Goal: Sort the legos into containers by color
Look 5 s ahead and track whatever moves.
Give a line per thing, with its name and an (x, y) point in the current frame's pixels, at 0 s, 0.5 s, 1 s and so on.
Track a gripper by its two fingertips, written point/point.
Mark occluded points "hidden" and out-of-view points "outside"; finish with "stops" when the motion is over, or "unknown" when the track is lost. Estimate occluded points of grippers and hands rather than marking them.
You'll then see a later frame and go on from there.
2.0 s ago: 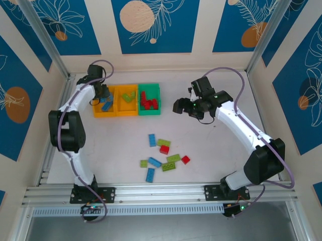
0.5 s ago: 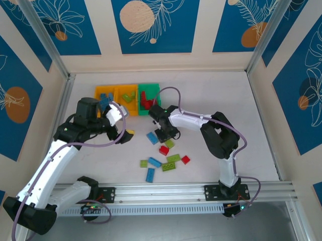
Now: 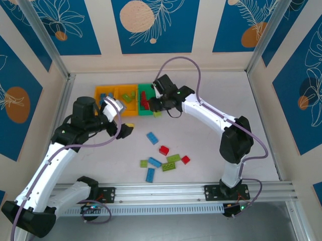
long green lego brick: (156, 111) (127, 99) (126, 102) (125, 106) hidden hidden hidden (125, 106) stops
long blue lego brick: (152, 138) (152, 138) (152, 138) (152, 138) hidden hidden hidden (105, 102) stops
robot's left gripper: (120, 109)/(133, 124) (116, 108)/(132, 116) (120, 118)/(135, 119) (138, 138)/(154, 137) (144, 142)/(157, 141) (142, 143)/(148, 143) (117, 113)/(122, 111) (102, 99)/(111, 96) (112, 91)/(123, 92) (125, 114)/(134, 133) (129, 122)/(134, 142)
robot's right gripper: (152, 106)/(157, 105) (122, 89)/(127, 88) (129, 86)/(138, 84) (174, 98)/(186, 100) (182, 106)/(194, 108) (171, 119)/(182, 119) (166, 117)/(176, 116) (167, 119)/(178, 118) (166, 132)/(177, 131) (159, 155)/(170, 149) (159, 153)/(169, 146)

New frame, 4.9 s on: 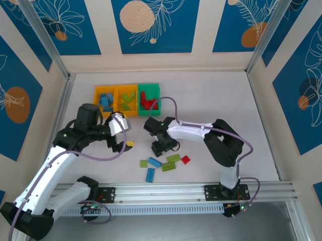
red lego brick: hidden (157, 148) (157, 148) hidden hidden (152, 96) stops
long green lego brick: (174, 159) (174, 159) (174, 159) (174, 159) (174, 159) (174, 159) (174, 159) (174, 159) (174, 159) (179, 155) (188, 151)
square red lego brick: (186, 160) (186, 160) (186, 160) (186, 160) (186, 160) (186, 160) (186, 160) (186, 160) (186, 160) (191, 159) (198, 158)
robot's left gripper: (129, 121)/(134, 142) (130, 123)/(135, 144) (130, 125)/(135, 145) (131, 121)/(138, 140) (130, 117)/(141, 131) (144, 133)/(148, 153) (157, 149)/(152, 167) (155, 152)/(152, 164) (155, 155)/(152, 164) (157, 149)/(156, 154) (140, 114)/(143, 118)
robot's right gripper: (160, 153)/(169, 147) (149, 147)/(162, 141) (159, 148)/(166, 146) (157, 122)/(163, 121) (145, 88)/(154, 88) (159, 94)/(170, 94) (179, 114)/(191, 115) (180, 114)/(192, 115) (180, 114)/(192, 115) (180, 113)/(192, 115) (179, 111)/(191, 113)

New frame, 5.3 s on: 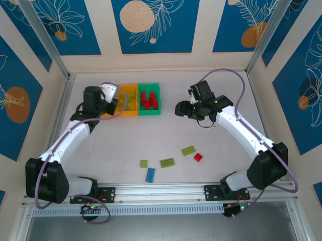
long green lego brick: (188, 151) (188, 151) (188, 151) (188, 151) (188, 150) (186, 147) (183, 142) hidden (126, 98) (122, 101) (122, 101)
robot's left gripper: (112, 98)/(116, 99) (97, 97)/(105, 97) (105, 84)/(119, 89) (140, 110)/(145, 132) (142, 111)/(147, 132) (142, 112)/(147, 132) (135, 108)/(144, 128) (122, 105)/(139, 117) (116, 112)/(134, 116) (130, 146)/(147, 148) (135, 159)/(147, 162)
robot's right gripper: (178, 111)/(190, 114) (177, 113)/(189, 115) (183, 128)/(194, 132) (178, 148)/(190, 153) (182, 147)/(191, 156) (183, 149)/(189, 154) (164, 125)/(169, 127) (130, 94)/(136, 93) (129, 95)/(139, 93) (170, 96)/(181, 97) (176, 106)/(187, 108)

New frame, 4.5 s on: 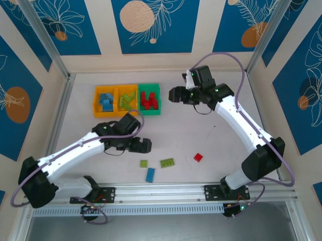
long green lego brick: (167, 163) (167, 163) (167, 163) (167, 163) (167, 163) (167, 163) (167, 163) (167, 161) (167, 155) hidden (132, 101)
square green lego brick: (144, 164) (144, 164) (143, 164) (143, 161) hidden (126, 100) stops
robot's left gripper: (130, 146)/(148, 148) (135, 159)/(147, 162) (137, 162)/(148, 165) (140, 149)/(145, 150) (120, 98)/(126, 96) (117, 94)/(128, 92) (110, 98)/(127, 104) (114, 112)/(127, 127) (118, 119)/(127, 137) (117, 118)/(127, 135) (106, 114)/(123, 123)
robot's right gripper: (170, 97)/(181, 98) (176, 105)/(187, 108) (178, 104)/(189, 107) (178, 104)/(189, 107) (177, 104)/(187, 107) (169, 117)/(181, 118) (159, 155)/(175, 153) (161, 166)/(177, 161) (164, 159)/(173, 157) (139, 101)/(148, 100) (126, 98)/(138, 94)

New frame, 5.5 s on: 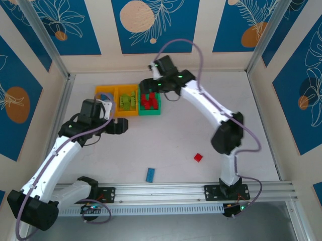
long blue lego brick: (150, 175) (150, 175) (150, 175) (149, 175) (147, 174) (142, 151) (138, 130) (137, 127) (137, 127) (135, 127) hidden
robot's left gripper: (111, 123)/(126, 124) (134, 155)/(149, 159) (144, 162)/(157, 171) (143, 169)/(152, 172) (144, 169)/(151, 171) (137, 145)/(144, 146) (126, 123)/(134, 124) (125, 122)/(142, 122) (131, 122)/(146, 125) (132, 123)/(141, 125) (101, 92)/(111, 90)
robot's right gripper: (142, 89)/(156, 87) (174, 113)/(188, 115) (175, 107)/(189, 109) (179, 106)/(193, 108) stops

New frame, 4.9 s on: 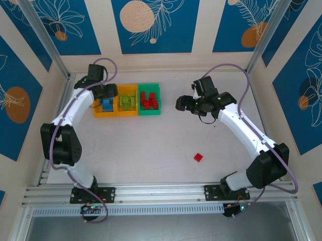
square red lego brick: (198, 158) (198, 158) (198, 158) (198, 158) (197, 155) hidden hidden (153, 91) stops
robot's left gripper: (104, 94)/(115, 92) (97, 91)/(111, 87) (127, 95)/(140, 99) (146, 111)/(154, 126) (148, 111)/(156, 127) (143, 108)/(154, 122) (121, 102)/(139, 112) (104, 108)/(125, 112) (90, 115)/(110, 116) (86, 122)/(105, 122) (87, 120)/(107, 120)
robot's right gripper: (179, 106)/(193, 109) (182, 109)/(196, 112) (191, 141)/(205, 147) (194, 154)/(205, 159) (195, 153)/(200, 155) (170, 109)/(175, 110) (147, 90)/(152, 90) (147, 85)/(157, 86) (187, 97)/(203, 96) (208, 114)/(225, 116) (206, 115)/(222, 116)

